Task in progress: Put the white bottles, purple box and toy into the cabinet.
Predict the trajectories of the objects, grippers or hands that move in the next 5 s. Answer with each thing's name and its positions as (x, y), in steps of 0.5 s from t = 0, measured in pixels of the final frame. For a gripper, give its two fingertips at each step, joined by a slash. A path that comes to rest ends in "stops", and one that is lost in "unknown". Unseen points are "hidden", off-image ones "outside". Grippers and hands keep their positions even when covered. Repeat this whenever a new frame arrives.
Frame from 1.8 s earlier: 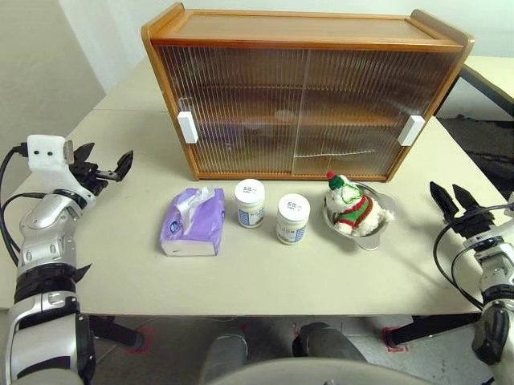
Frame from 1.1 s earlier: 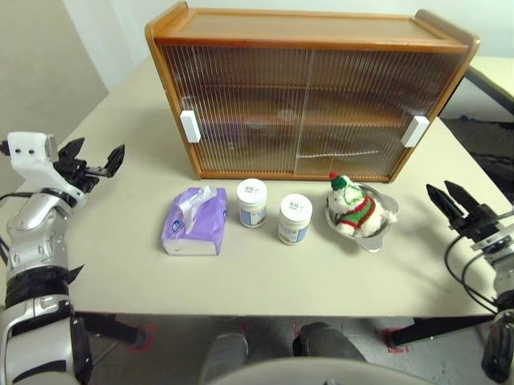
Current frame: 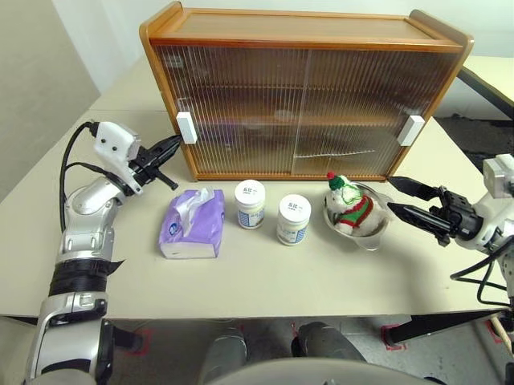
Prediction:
ribbed glass sliding door: (238, 108) (241, 108) (256, 108) (293, 109) (330, 110) (341, 109) (339, 109) (340, 109) (340, 109) (340, 109) (346, 111)
purple tissue pack: (192, 224) (194, 222) (195, 221) (195, 221) (195, 221) (191, 224) (190, 225) (191, 224) (192, 224) (190, 209) (197, 159)
left gripper: (180, 135)/(182, 138) (181, 132)/(183, 135) (195, 130)/(198, 132) (233, 129)/(236, 131) (271, 128)/(274, 131) (283, 128)/(285, 130) (216, 136)/(226, 143) (174, 184)/(182, 189) (182, 217)/(181, 223) (184, 204)/(182, 212) (187, 157)/(187, 164)
right gripper: (387, 205)/(386, 178) (382, 207)/(381, 181) (377, 210)/(375, 183) (375, 209)/(374, 183) (373, 208)/(373, 182) (361, 216)/(364, 182) (348, 219)/(350, 184) (343, 220)/(345, 184) (344, 222)/(346, 186) (344, 222)/(346, 186) (343, 213)/(346, 178)

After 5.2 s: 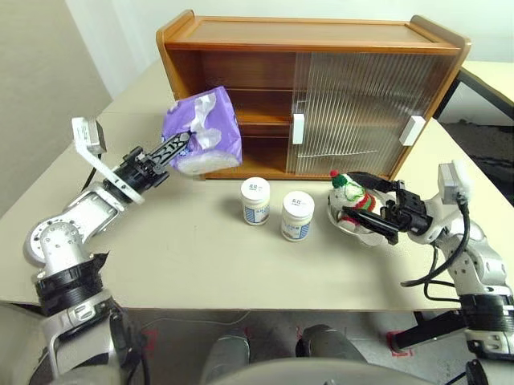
purple tissue pack: (203, 132) (222, 98) (231, 95) (239, 91) (253, 89) stops
left gripper: (191, 132)/(192, 139) (209, 99)/(210, 105) (218, 92)/(220, 98) (228, 86)/(229, 91) (232, 112)/(235, 118) (240, 104)/(242, 107) (239, 104)/(242, 107) (229, 153)/(234, 159) (234, 184)/(245, 202) (238, 210)/(255, 237) (247, 206)/(265, 227)
right gripper: (342, 208)/(347, 173) (340, 215)/(345, 180) (332, 218)/(337, 183) (324, 222)/(329, 185) (317, 223)/(322, 186) (316, 221)/(321, 184) (316, 222)/(322, 186) (317, 222)/(322, 185) (320, 224)/(323, 186) stops

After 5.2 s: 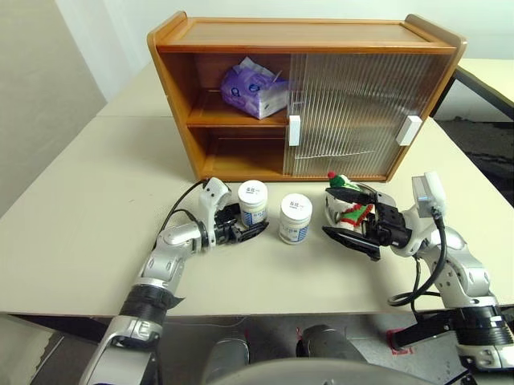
ribbed glass sliding door: (345, 113) (347, 113) (345, 112) (339, 111) (333, 110) (330, 110) stops
cracked ribbed glass sliding door: (361, 112) (364, 112) (362, 111) (356, 110) (349, 109) (345, 108) stops
purple tissue pack: (256, 89) (257, 88) (254, 87) (248, 88) (242, 88) (239, 88) stops
white bottle with blue label: (253, 204) (251, 186) (245, 158) (242, 151) (242, 149) (237, 148) (234, 148) (231, 147) (230, 146) (231, 145) (238, 145)
white bottle with blue label: (295, 219) (296, 219) (295, 220) (291, 220) (287, 220) (286, 219) stops
left gripper: (251, 204)/(269, 222) (248, 186)/(267, 203) (239, 159)/(259, 171) (232, 153)/(255, 163) (231, 151)/(255, 160) (221, 152)/(253, 161) (210, 154)/(242, 163) (206, 159)/(227, 164) (213, 150)/(220, 152) (216, 146)/(220, 148) (223, 144)/(226, 146)

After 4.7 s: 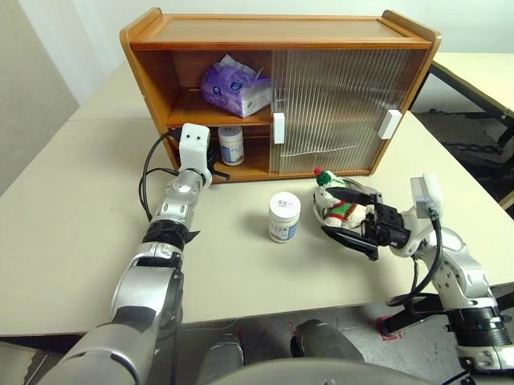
ribbed glass sliding door: (327, 109) (327, 109) (327, 109) (328, 109) (333, 108) (339, 108) (329, 108) (323, 107) (334, 108) (326, 103) (333, 102)
cracked ribbed glass sliding door: (342, 107) (342, 107) (342, 107) (342, 107) (349, 107) (355, 107) (345, 106) (338, 105) (349, 107) (341, 101) (349, 101)
purple tissue pack: (237, 87) (237, 87) (237, 87) (237, 86) (241, 86) (247, 84) (239, 86) (233, 87) (244, 86) (243, 81) (244, 78)
white bottle with blue label: (231, 145) (242, 144) (252, 143) (258, 143) (262, 142) (267, 141) (260, 142) (255, 143) (264, 142) (261, 135) (264, 135)
white bottle with blue label: (284, 217) (284, 217) (284, 216) (285, 216) (288, 217) (290, 217) (285, 217) (269, 205) (241, 176) (234, 153) (228, 146)
left gripper: (216, 145)/(220, 147) (227, 143)/(231, 145) (238, 141)/(241, 143) (239, 147)/(246, 153) (234, 175)/(254, 197) (264, 210)/(272, 242) (289, 212)/(301, 243) (273, 201)/(286, 222) (240, 172)/(259, 187) (231, 151)/(251, 162) (223, 146)/(244, 156)

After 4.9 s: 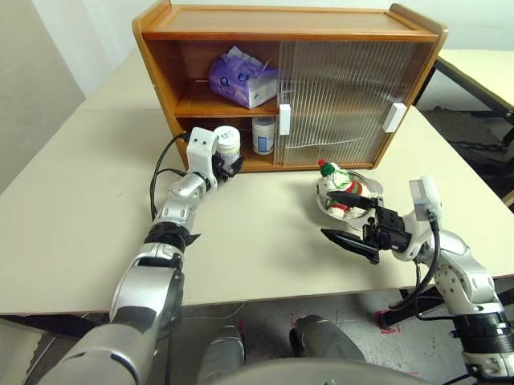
ribbed glass sliding door: (333, 102) (337, 102) (333, 103) (328, 102) (326, 102) (328, 102) (330, 103) (335, 104) (336, 105) (329, 104) (314, 104)
cracked ribbed glass sliding door: (348, 101) (353, 101) (347, 102) (343, 101) (341, 101) (342, 101) (344, 102) (351, 103) (352, 104) (344, 103) (333, 101)
purple tissue pack: (244, 79) (245, 78) (243, 79) (239, 80) (237, 80) (239, 80) (241, 81) (248, 82) (249, 82) (241, 82) (232, 83)
white bottle with blue label: (263, 135) (265, 136) (263, 136) (259, 136) (258, 136) (259, 136) (261, 137) (267, 137) (267, 137) (260, 138) (252, 139)
white bottle with blue label: (227, 148) (233, 140) (227, 142) (226, 141) (225, 142) (228, 142) (231, 142) (239, 142) (239, 142) (232, 143) (225, 144)
left gripper: (222, 148)/(243, 157) (226, 141)/(248, 149) (221, 144)/(243, 152) (217, 144)/(244, 152) (212, 144)/(243, 152) (213, 145)/(245, 154) (212, 154)/(246, 163) (273, 148)/(287, 153) (303, 134)/(305, 137) (294, 124)/(296, 127) (279, 123)/(281, 126)

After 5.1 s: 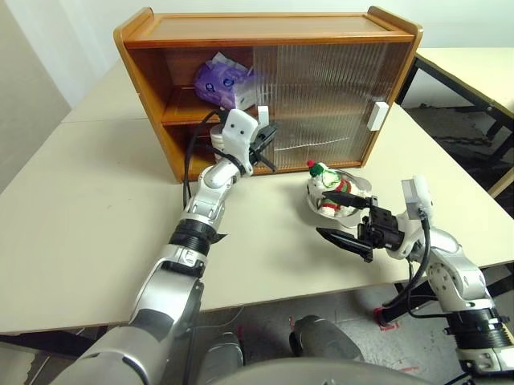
ribbed glass sliding door: (311, 104) (278, 105) (236, 106) (230, 105) (243, 104) stops
cracked ribbed glass sliding door: (331, 101) (330, 101) (339, 103) (348, 104) (367, 107) (368, 107) (363, 106) (360, 106) (357, 106) (330, 106) (295, 106)
purple tissue pack: (230, 83) (230, 84) (238, 83) (245, 82) (258, 81) stops
white bottle with blue label: (251, 139) (251, 139) (259, 139) (266, 139) (277, 139) stops
white bottle with blue label: (223, 144) (224, 144) (232, 144) (238, 144) (249, 142) (249, 143) stops
left gripper: (275, 124)/(278, 126) (247, 123)/(250, 125) (206, 123)/(209, 125) (200, 125)/(210, 131) (205, 162)/(223, 184) (210, 178)/(228, 206) (215, 187)/(231, 218) (218, 192)/(233, 224) stops
right gripper: (316, 229)/(321, 192) (316, 230)/(321, 194) (315, 230)/(319, 194) (316, 228)/(319, 191) (379, 168)/(385, 152) (401, 144)/(406, 135) (410, 132)/(413, 126) (414, 125)/(416, 122) (412, 127)/(414, 124) (382, 129)/(385, 126) (346, 128)/(349, 125)

